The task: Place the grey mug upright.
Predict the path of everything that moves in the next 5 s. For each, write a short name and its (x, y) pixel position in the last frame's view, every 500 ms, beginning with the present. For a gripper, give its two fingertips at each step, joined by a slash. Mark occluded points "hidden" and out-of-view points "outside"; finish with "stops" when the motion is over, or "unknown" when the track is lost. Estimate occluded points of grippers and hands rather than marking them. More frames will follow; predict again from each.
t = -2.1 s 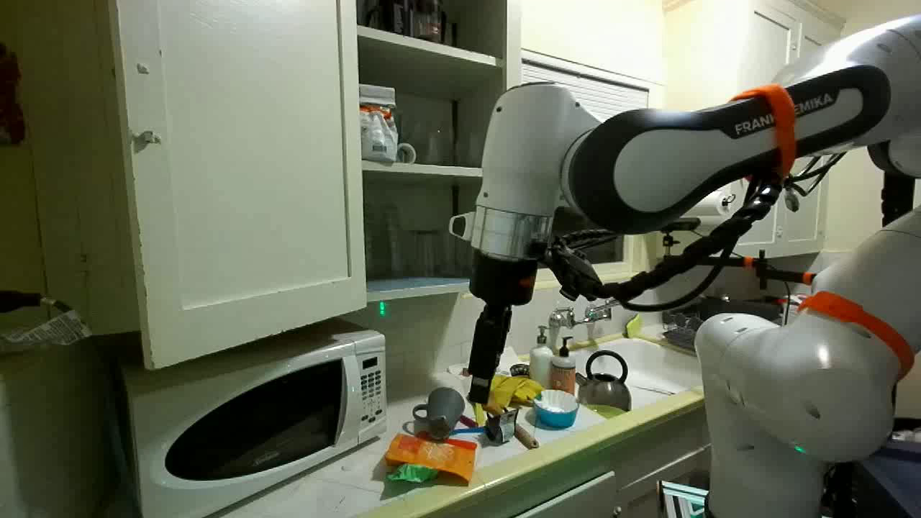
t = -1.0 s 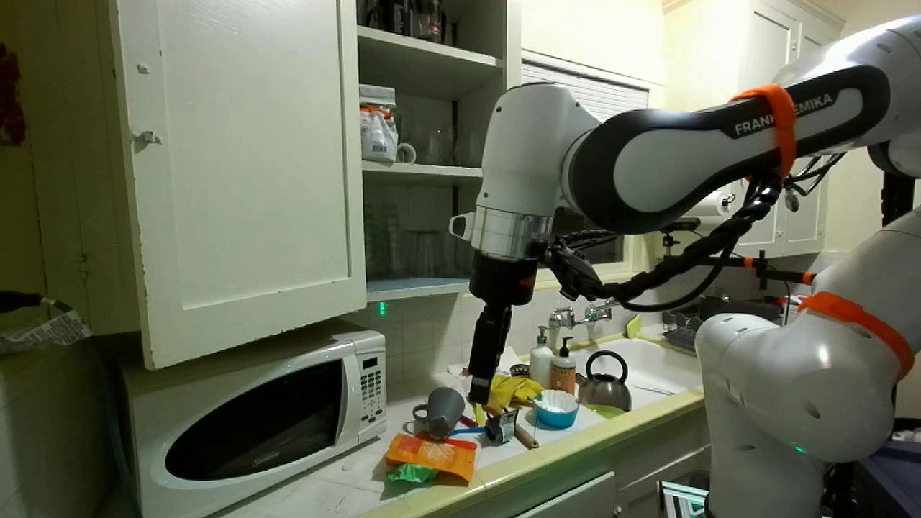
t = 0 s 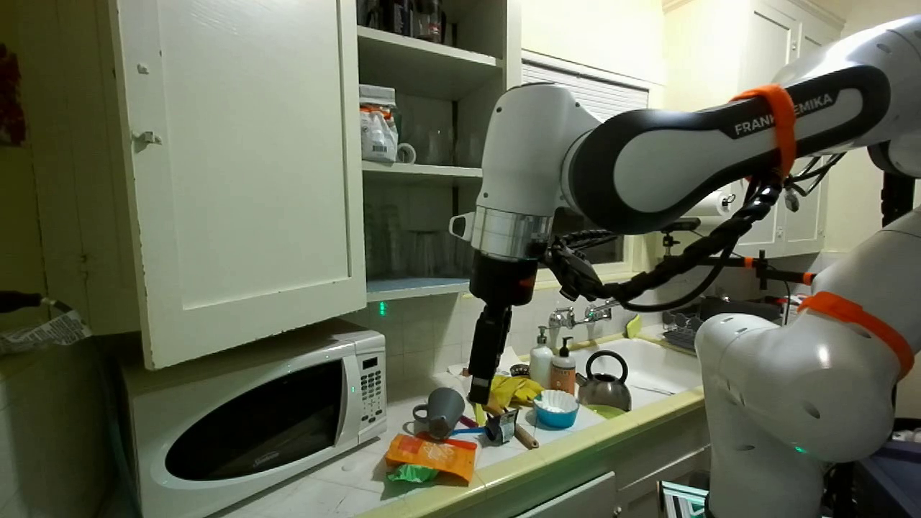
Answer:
gripper: (488, 366)/(478, 400) (488, 361)/(477, 395) (500, 348)/(490, 378) (498, 356)/(489, 385) (498, 356)/(489, 384) (521, 363)/(522, 380) (532, 359)/(538, 371) (528, 360)/(533, 374) (517, 375)/(525, 382) (512, 367)/(518, 373) (512, 368)/(508, 366)

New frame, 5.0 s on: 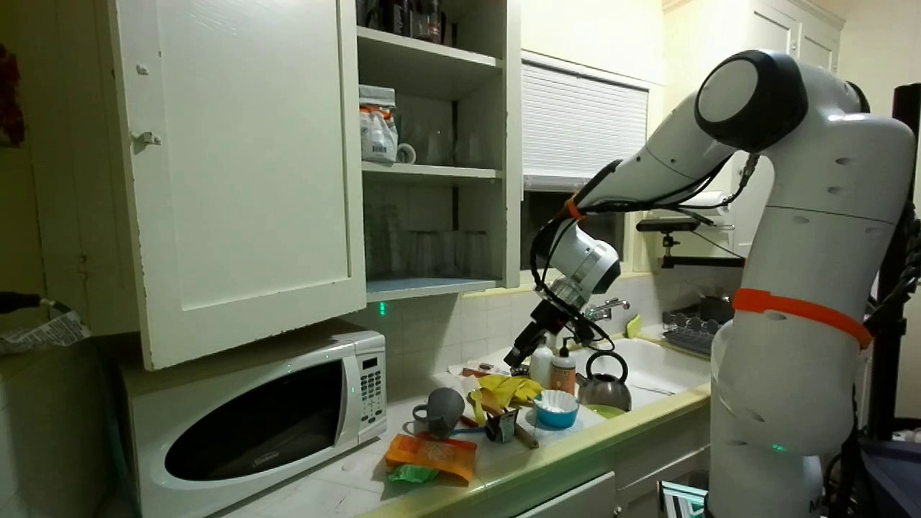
gripper: (512, 368)/(508, 366) (517, 380)/(508, 373) (511, 391)/(502, 385) (510, 388)/(501, 381) (499, 384)/(491, 378) (487, 382)/(480, 374) (483, 388)/(476, 379) (479, 396)/(473, 388) (470, 391)/(466, 383) stops

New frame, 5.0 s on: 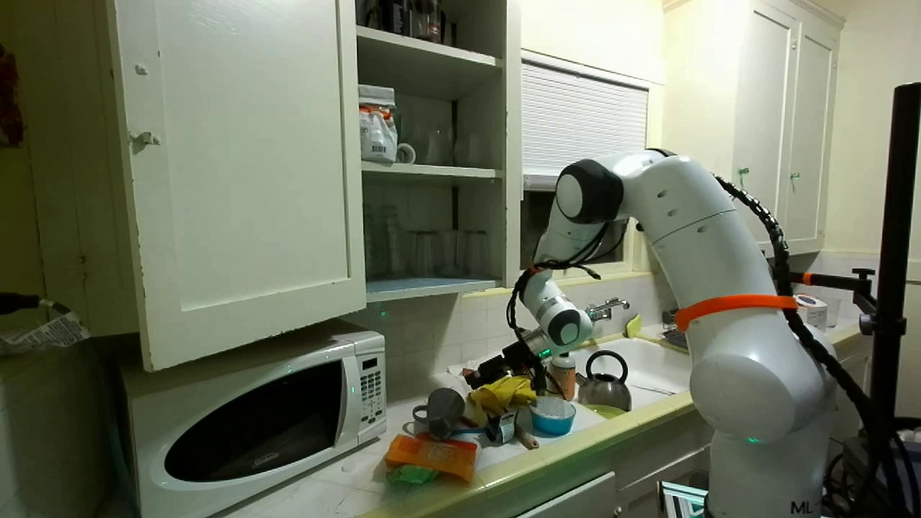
grey mug: (442, 411) (442, 411) (442, 411) (442, 411) (444, 408) (453, 401) (463, 396) (473, 388) (482, 385) (492, 378) (498, 369)
gripper: (471, 389)/(467, 384) (471, 392)/(468, 388) (451, 396)/(450, 396) (442, 410)/(442, 411) (448, 410)/(448, 410) (458, 406)/(458, 407) (468, 409)/(469, 410) (484, 395)/(485, 397) (495, 404)/(497, 406) (505, 382)/(507, 384) (512, 371)/(515, 373)

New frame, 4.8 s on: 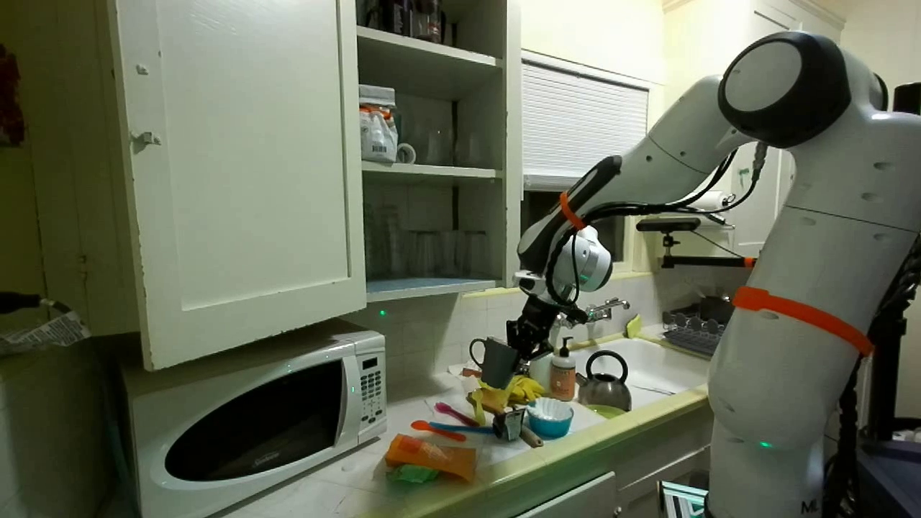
grey mug: (497, 363) (500, 379) (498, 388) (494, 391) (487, 400) (485, 418) (486, 423) (489, 423) (483, 414) (469, 408) (469, 413)
gripper: (511, 371)/(514, 373) (518, 384)/(521, 386) (516, 390)/(519, 390) (513, 391)/(517, 391) (506, 398)/(510, 399) (504, 422)/(507, 422) (503, 420)/(506, 421) (504, 423)/(508, 423) (502, 418)/(506, 418) (484, 411)/(487, 412) (487, 414)/(490, 415)

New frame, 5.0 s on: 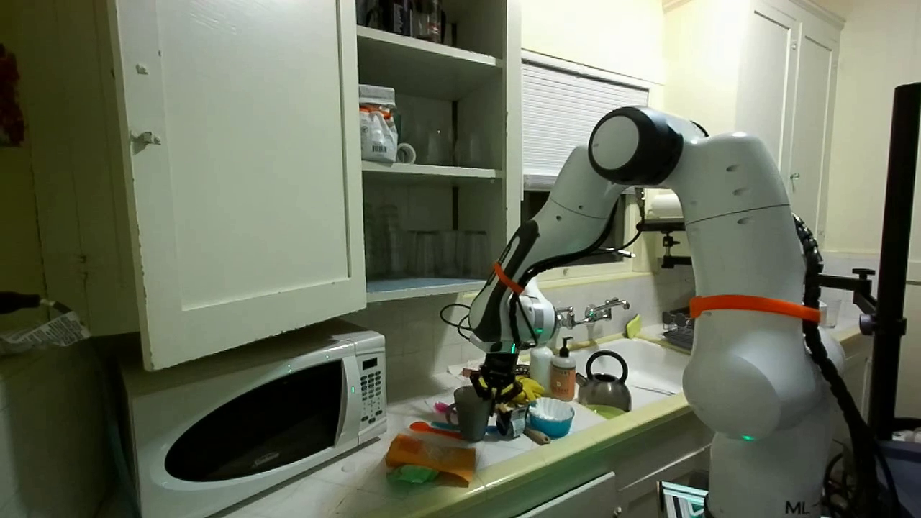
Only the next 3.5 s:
gripper: (487, 414)/(490, 415) (496, 412)/(499, 413) (501, 414)/(505, 415) (503, 416)/(506, 417) (502, 417)/(510, 418) (494, 405)/(522, 411) (493, 382)/(527, 392) (489, 367)/(526, 377)

